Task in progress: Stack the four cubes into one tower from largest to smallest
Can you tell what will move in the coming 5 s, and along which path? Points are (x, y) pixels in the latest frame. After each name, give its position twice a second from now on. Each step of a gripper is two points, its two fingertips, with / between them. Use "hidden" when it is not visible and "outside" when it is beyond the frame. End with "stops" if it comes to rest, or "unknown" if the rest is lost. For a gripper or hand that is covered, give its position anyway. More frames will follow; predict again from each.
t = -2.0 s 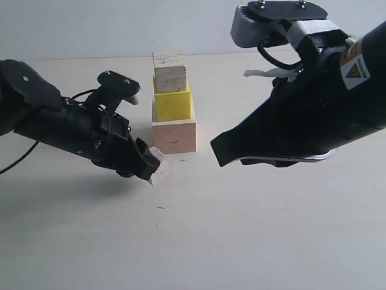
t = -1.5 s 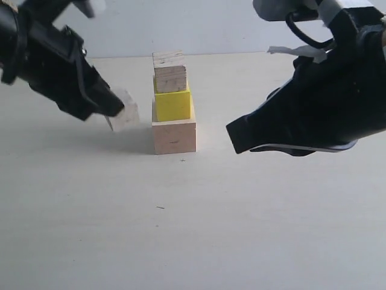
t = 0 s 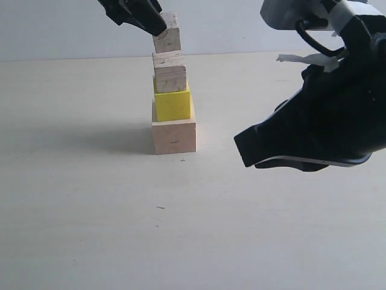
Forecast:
small wooden cube: (166, 33) (167, 35) (167, 37) (167, 38) (168, 42) (168, 43) (167, 44) (167, 47) stops
robot's left gripper: (158, 17)/(163, 35) (159, 19)/(164, 37) (160, 21)/(164, 39) (160, 21)/(164, 39) (160, 25)/(164, 43) (160, 26)/(164, 44) (160, 26)/(164, 44) (161, 32)/(165, 49) (161, 31)/(165, 49) (160, 32)/(165, 56) (158, 27)/(165, 51)

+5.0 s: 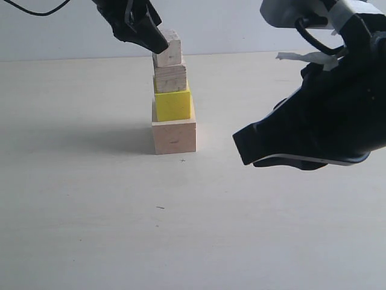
robot's left gripper: (158, 27)/(165, 51) (157, 27)/(163, 52) (155, 28)/(161, 53) outside/(138, 2) outside (100, 69)/(100, 69) (112, 76)/(113, 76) (113, 76)/(113, 76) (110, 93)/(111, 93) stops
robot's right gripper: (255, 157)/(255, 157) (255, 157)/(255, 157) (255, 157)/(255, 157) (255, 157)/(255, 157) (251, 131)/(251, 131) (269, 43)/(270, 43) (271, 78)/(271, 78) (233, 119)/(233, 119) (205, 100)/(205, 101) (194, 103)/(194, 103) (192, 102)/(192, 102)

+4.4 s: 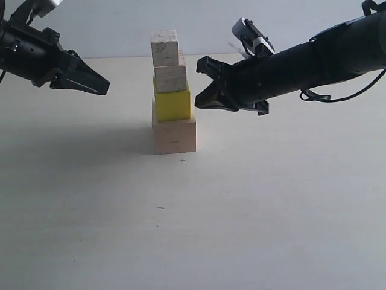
robot's left gripper: (110, 92)/(110, 92) (110, 91)/(110, 91) (110, 91)/(110, 91) (109, 91)/(110, 91) (109, 90)/(109, 90) (109, 90)/(109, 90) (95, 61)/(95, 61) (8, 18)/(8, 18) outside outside outside
robot's right gripper: (194, 102)/(194, 102) (192, 102)/(192, 102) (188, 98)/(189, 98) (187, 98)/(188, 98) (192, 99)/(192, 99) (213, 107)/(213, 107) (234, 69)/(234, 69) outside outside outside outside

